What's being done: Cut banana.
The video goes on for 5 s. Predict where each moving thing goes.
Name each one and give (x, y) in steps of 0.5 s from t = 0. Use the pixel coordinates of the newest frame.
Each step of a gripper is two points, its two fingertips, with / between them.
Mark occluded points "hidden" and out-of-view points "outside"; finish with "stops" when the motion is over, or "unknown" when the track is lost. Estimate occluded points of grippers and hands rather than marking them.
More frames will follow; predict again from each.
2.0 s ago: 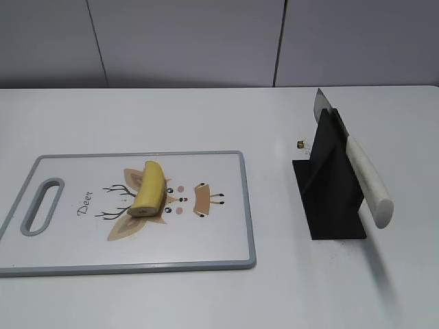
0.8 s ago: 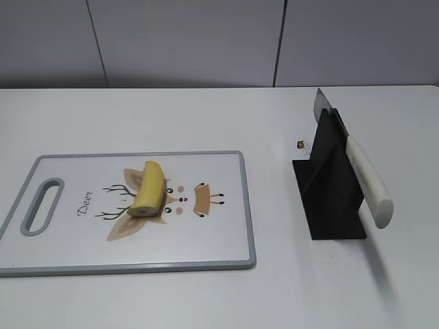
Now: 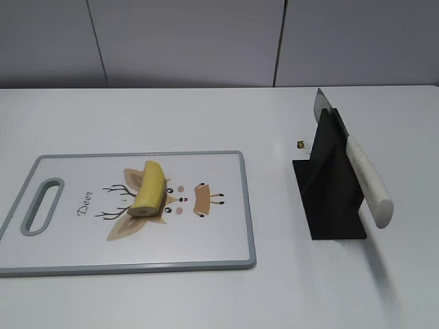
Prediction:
white-handled knife: (352, 155) (352, 155) (352, 155) (352, 155) (353, 154) (355, 152) (358, 150) (365, 127) (363, 88) (330, 66) (270, 86)
robot's right gripper: outside outside outside (378, 172)/(428, 173) (353, 195)/(398, 196) (358, 210)/(381, 211) (359, 210)/(373, 211) (369, 173)/(384, 174) (382, 127)/(397, 127) (363, 110)/(373, 106) (310, 119)/(315, 112)

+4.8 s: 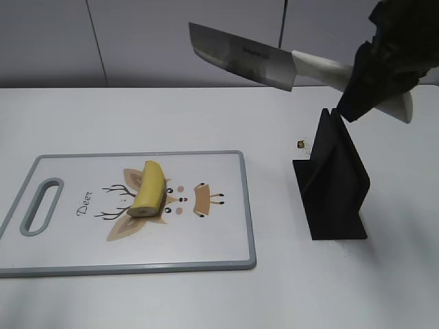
white-handled knife: (299, 71) (238, 102) (177, 134) (172, 134) (171, 141) (170, 141) (171, 155) (171, 169) (171, 184) stops
robot's left gripper: outside outside (66, 99)/(61, 136) (75, 120)/(71, 144) (76, 140)/(74, 154) (76, 145)/(76, 146) (79, 159)/(79, 160) (84, 177)/(84, 178) (90, 186)/(91, 187) (94, 186)/(94, 187) (95, 187)/(95, 188)
robot's right gripper: (346, 113)/(353, 108) (279, 135)/(281, 127) (258, 152)/(258, 143) (248, 152)/(248, 143) (244, 158)/(244, 149) (242, 152)/(242, 143) (243, 173)/(243, 165) (242, 191)/(242, 183) (244, 198)/(244, 189) stops

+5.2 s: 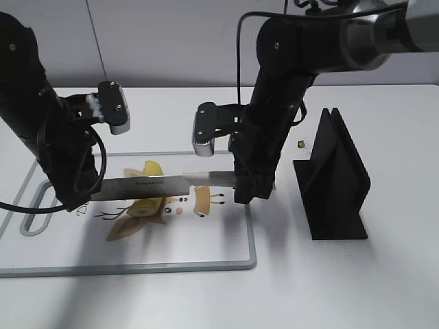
white-handled knife: (172, 185) (174, 189) (177, 195) (178, 194) (176, 186) (175, 178) (179, 167) (190, 150) (209, 125) (240, 89) (294, 82)
robot's left gripper: (95, 186)/(95, 187) (98, 195)/(99, 196) (103, 203)/(103, 204) (103, 203)/(104, 204) (99, 193)/(99, 194) (88, 180)/(88, 181) (87, 148)/(92, 176) (12, 78)/(36, 111) outside outside outside
robot's right gripper: (243, 200)/(243, 191) (242, 202)/(242, 194) (243, 215)/(243, 207) (243, 215)/(243, 207) (242, 196)/(242, 187) (239, 193)/(240, 184) (241, 184)/(241, 176) (244, 181)/(245, 173) (256, 162)/(262, 156) (265, 115)/(274, 111) (331, 127)/(344, 123)

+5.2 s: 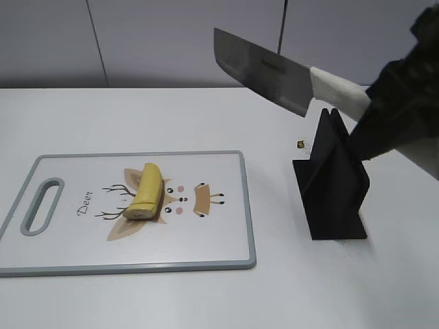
white-handled knife: (328, 96) (401, 110) (385, 129) (361, 139) (361, 137) (355, 141) (353, 145) (352, 150) stops
robot's right gripper: (361, 147)/(375, 143) outside (398, 176)/(414, 176) (366, 190)/(380, 190) (366, 184)/(381, 185) (361, 192)/(375, 192) (352, 196)/(385, 197) (368, 154)/(433, 153) (438, 205)/outside outside outside

